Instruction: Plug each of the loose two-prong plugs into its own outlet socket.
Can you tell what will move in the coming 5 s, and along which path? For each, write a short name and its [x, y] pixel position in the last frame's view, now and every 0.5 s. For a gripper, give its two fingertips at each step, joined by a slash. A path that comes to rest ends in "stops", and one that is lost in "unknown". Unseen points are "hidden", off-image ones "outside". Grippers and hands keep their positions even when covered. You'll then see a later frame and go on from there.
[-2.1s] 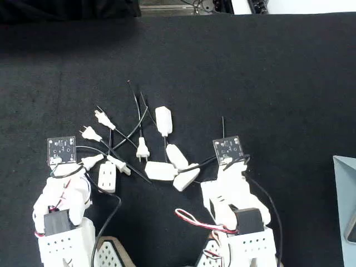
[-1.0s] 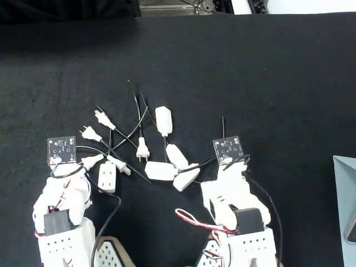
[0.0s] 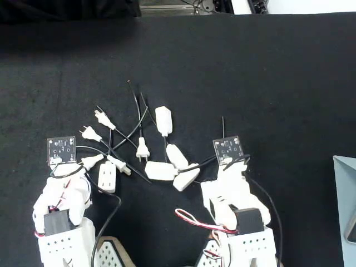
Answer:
white two-prong plug with black cord: [142, 149] [142, 149] [142, 149] [142, 149] hidden hidden hidden hidden hidden hidden [146, 139]
left gripper: [71, 181]/[77, 181] [60, 184]/[66, 183] [52, 184]/[58, 183] [53, 182]/[59, 181] [53, 182]/[59, 181] [53, 182]/[59, 181] [53, 182]/[59, 181] [53, 182]/[59, 181] [52, 177]/[57, 175] [47, 162]/[53, 160] [73, 137]/[89, 134]
right gripper: [219, 181]/[226, 180] [219, 178]/[226, 177] [208, 158]/[219, 157] [186, 136]/[203, 133] [152, 144]/[169, 138] [133, 149]/[149, 141] [135, 149]/[149, 142] [137, 149]/[148, 144] [139, 147]/[149, 143] [141, 142]/[150, 137] [145, 144]/[153, 139]

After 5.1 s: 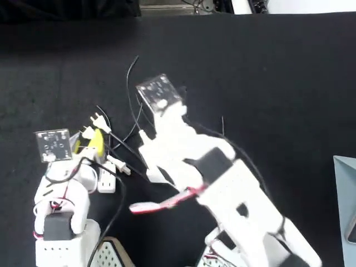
white two-prong plug with black cord: [146, 139] [140, 152] [142, 155] [157, 147] [168, 141] [168, 142] [168, 142] [151, 149] [130, 158] [112, 165] [106, 164]
white two-prong plug with black cord: [119, 165] [119, 165] [119, 165] [119, 165] [122, 166] [130, 168] [139, 170] hidden hidden hidden hidden
left gripper: [80, 132]/[98, 129] [107, 125]/[128, 126] [104, 131]/[125, 133] [94, 153]/[113, 154] [92, 168]/[110, 170] [100, 169]/[120, 174] [109, 169]/[129, 177] [97, 169]/[115, 174] [82, 168]/[94, 170] [69, 168]/[77, 166] [68, 169]/[76, 167]
right gripper: [145, 145]/[154, 140] [139, 156]/[147, 150] [139, 160]/[146, 153] [153, 152]/[161, 147] [163, 146]/[172, 142] [163, 146]/[172, 142] [163, 146]/[172, 142] [146, 153]/[156, 149] [126, 162]/[135, 156] [108, 170]/[117, 162] [102, 170]/[111, 162]

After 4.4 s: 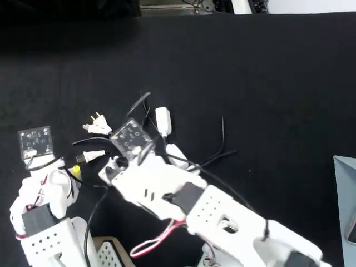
white two-prong plug with black cord: [113, 165] [107, 164] [104, 165] [104, 166] hidden hidden hidden hidden hidden [132, 108] [162, 73]
white two-prong plug with black cord: [101, 123] [101, 123] [101, 123] [101, 123] [101, 123] [101, 123] [101, 122] [101, 120] [101, 117] [103, 111] [107, 110]
white two-prong plug with black cord: [95, 130] [95, 130] [95, 130] [95, 130] [95, 130] [95, 130] [95, 129] [96, 128] [96, 127] [99, 123] [106, 121]
white outlet socket with black cord: [111, 174] hidden hidden hidden hidden hidden hidden hidden [113, 148] [131, 106] [161, 72]
white outlet socket with black cord: [177, 157] [177, 157] [177, 157] [177, 157] [177, 157] [177, 157] [177, 157] hidden hidden hidden [185, 151]
right gripper: [109, 170]/[118, 162] [103, 170]/[112, 162] [101, 171]/[109, 164] [101, 172]/[110, 165] [103, 174]/[111, 167] [106, 175]/[113, 168] [107, 173]/[114, 165] [107, 163]/[115, 156] [107, 154]/[116, 146] [126, 113]/[140, 107] [166, 77]/[180, 73]

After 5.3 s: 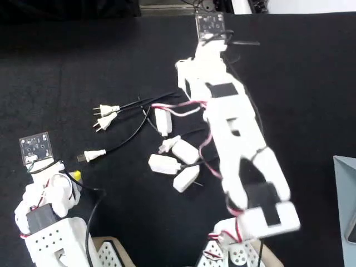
white two-prong plug with black cord: [169, 144] [169, 144] [169, 144] [169, 144] [169, 144] [169, 144] [169, 144] [168, 144] [163, 144] [156, 144] hidden
right gripper: [182, 76]/[195, 73] [178, 89]/[192, 85] [173, 102]/[189, 97] [168, 115]/[187, 109] [166, 122]/[184, 116] [163, 129]/[180, 123] [162, 136]/[178, 130] [162, 143]/[175, 137] [158, 143]/[167, 140] [152, 143]/[161, 140] [149, 161]/[158, 155]

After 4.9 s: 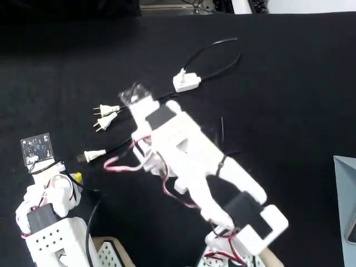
white two-prong plug with black cord: hidden hidden [131, 155] [131, 165] [146, 157] [176, 131] [206, 105] [216, 97] [224, 91] stops
left gripper: [71, 174]/[79, 172] [66, 158]/[81, 152] [72, 141]/[94, 133] [94, 133]/[122, 133] [109, 141]/[136, 146] [110, 145]/[138, 149] [111, 149]/[140, 151] [132, 133]/[160, 136] [148, 121]/[175, 123] [147, 121]/[170, 124] [147, 121]/[165, 125]
right gripper: [152, 161]/[160, 156] [139, 158]/[147, 152] [130, 162]/[139, 156] [130, 172]/[138, 166] [143, 162]/[151, 156] [171, 135]/[179, 131] [199, 108]/[207, 106] [209, 100]/[216, 97] [217, 93]/[224, 90] stops

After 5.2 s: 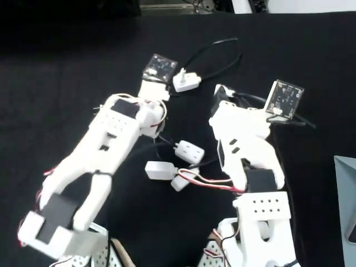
white outlet socket with black cord: [155, 123] [156, 122] [158, 119] [159, 116] hidden hidden hidden [127, 176] [124, 176] [119, 175] [116, 174]
left gripper: [146, 121]/[164, 126] [149, 115]/[172, 120] [151, 110]/[172, 113] [150, 111]/[168, 114] [138, 140]/[155, 145] [125, 169]/[142, 177] [121, 180]/[142, 190] [119, 176]/[137, 182] [115, 173]/[132, 177] [113, 173]/[132, 178] [110, 173]/[130, 178]

